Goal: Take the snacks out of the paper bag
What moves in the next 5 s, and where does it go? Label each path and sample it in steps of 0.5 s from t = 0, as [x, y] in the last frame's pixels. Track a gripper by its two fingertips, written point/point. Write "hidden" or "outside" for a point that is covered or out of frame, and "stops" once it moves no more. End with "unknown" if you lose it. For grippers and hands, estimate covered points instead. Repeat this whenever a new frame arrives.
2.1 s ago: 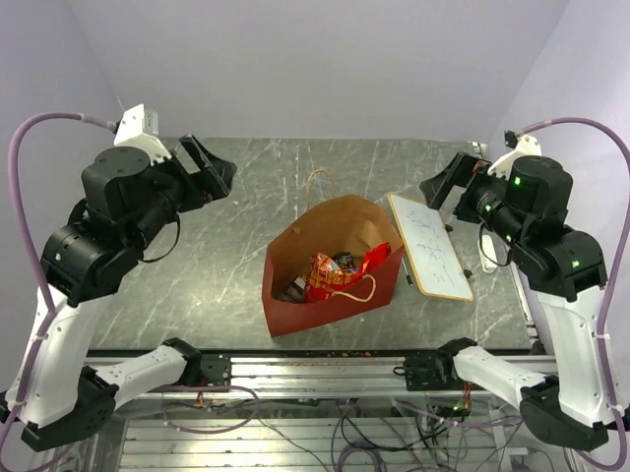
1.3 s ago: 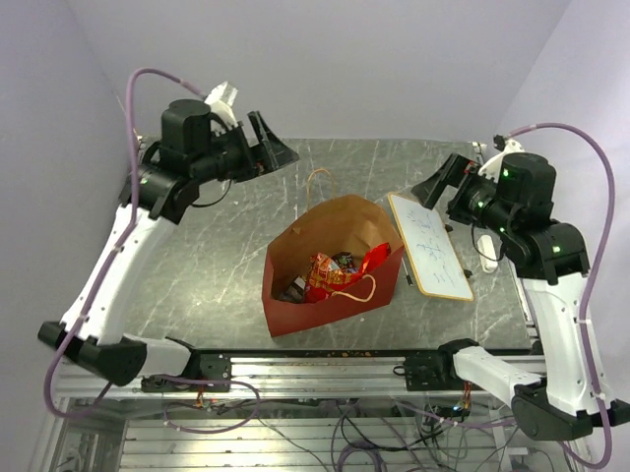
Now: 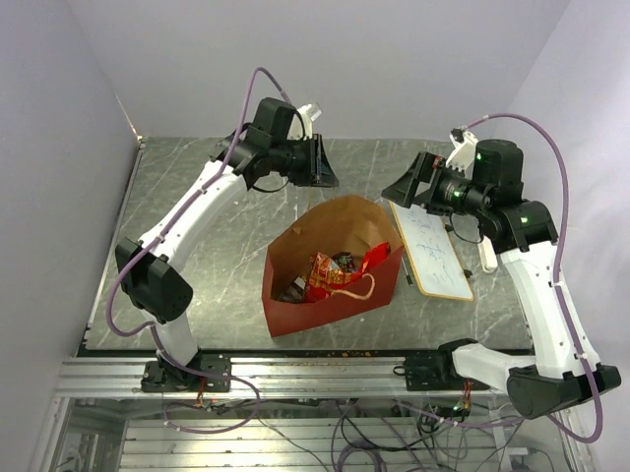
red paper bag: [330, 265] [330, 266] [310, 256] [286, 246] [283, 247] [281, 248] [265, 250] [233, 255] [223, 263] [226, 266] [227, 267]
large red snack packet: [343, 277] [342, 279] [323, 269] [304, 257] [303, 257] [303, 259] [288, 258] [256, 258] [245, 262] [247, 265] [250, 268]
dark brown candy packet: [344, 262] [344, 262] [320, 247] [293, 229] [288, 227] [286, 226] [268, 224] [233, 220] [222, 220] hidden hidden
yellow M&M's packet: hidden hidden hidden [264, 260] [260, 259] [258, 258] [244, 253] [220, 245] hidden hidden hidden
purple M&M's packet: hidden hidden hidden [276, 242] [271, 240] [267, 239] [249, 237] [216, 230] [210, 227] hidden hidden
brown and white snack bar: [294, 291] [294, 292] [281, 286] [267, 278] [264, 273] [260, 268] [244, 260] [220, 253] hidden hidden hidden
robot's left gripper: [333, 185]/[339, 185] [328, 193]/[328, 193] [285, 180]/[285, 180] [241, 174]/[241, 174] [241, 174]/[241, 174] [241, 174]/[241, 174] [230, 175]/[230, 175] [202, 183]/[202, 183] [229, 190]/[229, 190] [245, 205]/[245, 205] [248, 215]/[248, 215]
robot's right gripper: [384, 192]/[413, 199] [382, 195]/[409, 201] [367, 206]/[392, 210] [330, 217]/[359, 221] [334, 223]/[362, 234] [344, 256]/[370, 269] [328, 282]/[344, 287] [304, 268]/[309, 269] [294, 274]/[301, 274] [273, 262]/[289, 262] [270, 263]/[287, 267]

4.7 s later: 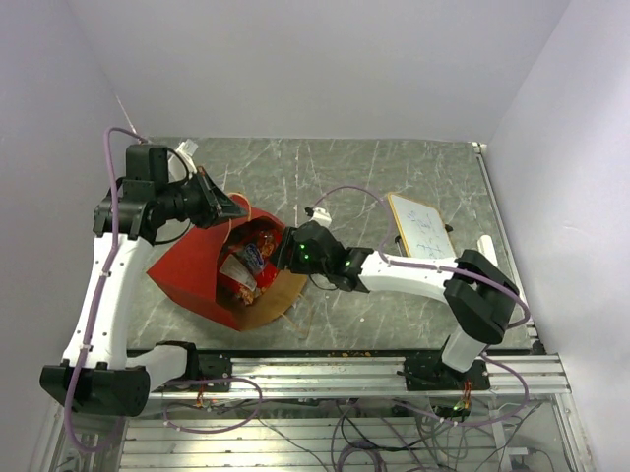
red paper bag: [227, 267] [226, 267] [230, 264] [236, 250] [243, 239] [244, 232] stops
large red snack packet: [248, 266] [251, 269] [252, 267] [258, 254] [277, 219] [295, 147] [338, 126] [354, 162] [331, 179] [322, 179] [323, 179]
robot's left gripper: [246, 211]/[246, 211] [249, 214]/[249, 214] [248, 213]/[248, 213] [241, 182]/[241, 182] [240, 181]/[240, 181] [226, 184]/[226, 184] [218, 189]/[218, 189] [219, 189]/[219, 189] [214, 183]/[214, 183] [216, 188]/[216, 188] [214, 183]/[214, 183]
robot's right gripper: [270, 258]/[287, 261] [270, 265]/[288, 269] [268, 254]/[276, 255] [267, 250]/[268, 250] [283, 204]/[284, 204] [295, 113]/[296, 113] [347, 80]/[348, 80] [371, 125]/[371, 125] [304, 147]/[322, 144] [306, 145]/[334, 144] [296, 210]/[308, 210]

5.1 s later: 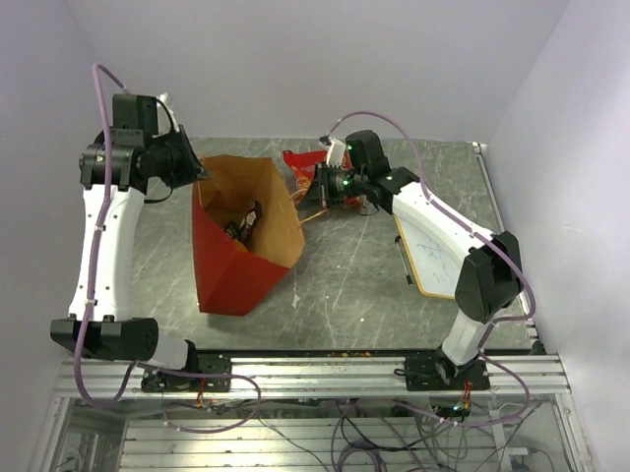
red paper bag: [242, 233] [230, 227] [235, 231] [246, 233] [250, 233] [252, 235] [260, 252] [260, 254] [261, 250] stops
dark brown candy packet: [251, 218] [252, 216] [258, 220] [267, 223] [268, 226] [270, 228] [276, 238] hidden hidden [281, 245] [299, 237]
yellow M&M's packet: [235, 247] [222, 237] [223, 240] [231, 242] [231, 243] [233, 244] hidden hidden hidden hidden hidden
purple M&M's packet: [229, 231] [224, 216] [231, 217] [236, 222] [236, 223] [238, 224] hidden hidden hidden hidden hidden
brown and white snack bar: hidden hidden [213, 252] [221, 252] [225, 253] [225, 256] hidden hidden hidden hidden hidden
robot's left gripper: [209, 174]/[209, 174] [202, 158]/[202, 158] [233, 195]/[233, 195] [244, 203]/[244, 203] [226, 173]/[226, 173] [245, 177]/[245, 177] [280, 199]/[280, 199] [280, 193]/[280, 193] [278, 198]/[278, 198] [268, 200]/[268, 200] [261, 198]/[261, 198]
robot's right gripper: [297, 208]/[298, 208] [262, 238]/[262, 238] [295, 256]/[303, 250] [304, 243]/[318, 217] [306, 241]/[329, 232] [309, 221]/[326, 199] [282, 256]/[282, 233] [286, 265]/[287, 238] [273, 239]/[277, 224] [278, 240]/[278, 239] [299, 245]/[299, 244]

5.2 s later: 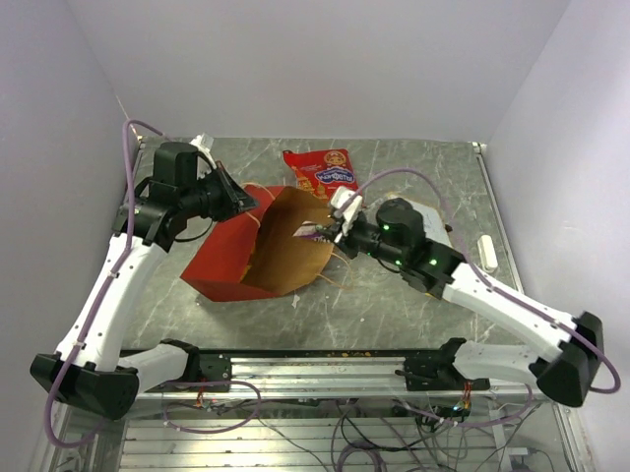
red paper bag: [260, 246] [259, 243] [252, 235] [250, 231] [247, 231] [243, 231] [240, 233] [240, 233] [226, 235] [216, 242] [224, 256]
dark brown candy packet: [312, 231] [343, 168] hidden hidden hidden hidden [376, 204] hidden hidden [376, 204] [376, 204]
yellow M&M's packet: hidden [239, 273] [235, 253] [233, 243] [233, 238] [232, 236] [232, 241] [234, 244] hidden hidden hidden
robot's left gripper: [258, 203]/[258, 203] [256, 226]/[256, 226] [235, 192]/[235, 192] [210, 172]/[210, 172] [205, 163]/[205, 163] [250, 205]/[250, 205] [255, 205]/[255, 205] [251, 193]/[251, 193] [239, 172]/[239, 172] [219, 170]/[219, 170] [245, 231]/[245, 231]
robot's right gripper: [320, 231]/[321, 229] [354, 172]/[356, 172] [353, 180]/[354, 179] [360, 191]/[362, 191] [346, 199]/[360, 195] [326, 196]/[349, 187] [309, 192]/[332, 191] [314, 186]/[336, 195] [295, 225]/[300, 227] [255, 247]/[256, 247] [288, 278]/[306, 280]

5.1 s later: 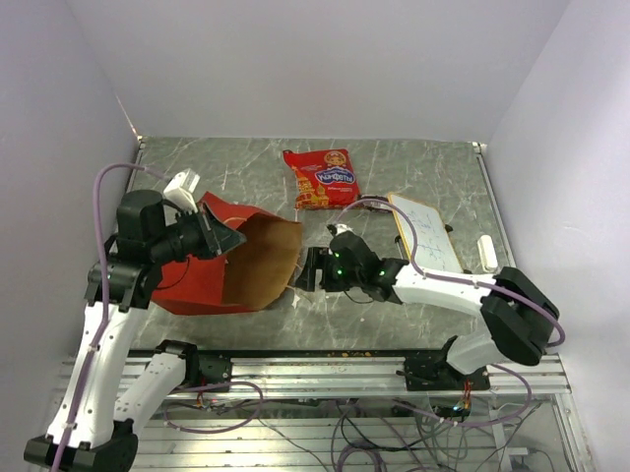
red paper bag: [226, 260] [227, 275] stops
yellow M&M's packet: hidden hidden hidden hidden hidden [227, 303] [245, 306] [288, 280] hidden hidden [334, 229]
robot's left gripper: [245, 237]/[245, 237] [237, 259]/[237, 259] [236, 246]/[236, 246] [236, 242]/[236, 242] [233, 243]/[233, 243] [224, 240]/[224, 240] [220, 238]/[220, 238] [224, 242]/[224, 242] [220, 244]/[220, 244] stops
robot's right gripper: [296, 283]/[319, 283] [282, 296]/[290, 261] [242, 308]/[238, 289] [222, 299]/[215, 278] [215, 285]/[213, 278] [230, 289]/[230, 287] [256, 294]/[256, 292] [306, 292]/[306, 291] [339, 240]/[340, 240] [345, 234]/[347, 233] [329, 231]/[354, 222]

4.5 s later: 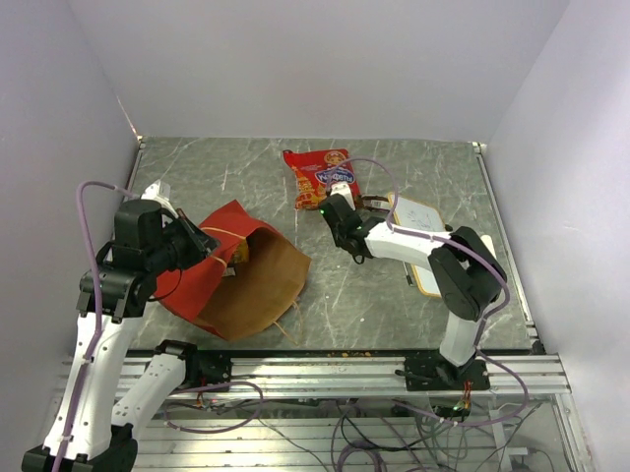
brown and white snack bar: [228, 271] [228, 271] [228, 271] [224, 271] hidden hidden hidden [230, 276] [255, 280] [238, 273] [217, 271]
robot's left gripper: [219, 241]/[219, 241] [218, 241]/[218, 241] [218, 241]/[218, 241] [217, 233]/[217, 233] [219, 229]/[219, 229] [222, 230]/[222, 230] [212, 234]/[212, 234] [208, 232]/[208, 232] [210, 230]/[210, 230] [217, 227]/[217, 227] [217, 220]/[217, 220]
robot's right gripper: [346, 234]/[347, 233] [329, 231]/[354, 221] [289, 302]/[293, 269] [238, 291]/[234, 265] [226, 283]/[221, 256] [216, 263]/[216, 246] [216, 259]/[217, 255] [238, 270]/[238, 265] [267, 284]/[268, 278] [251, 275]/[251, 270] [229, 275]/[232, 261]

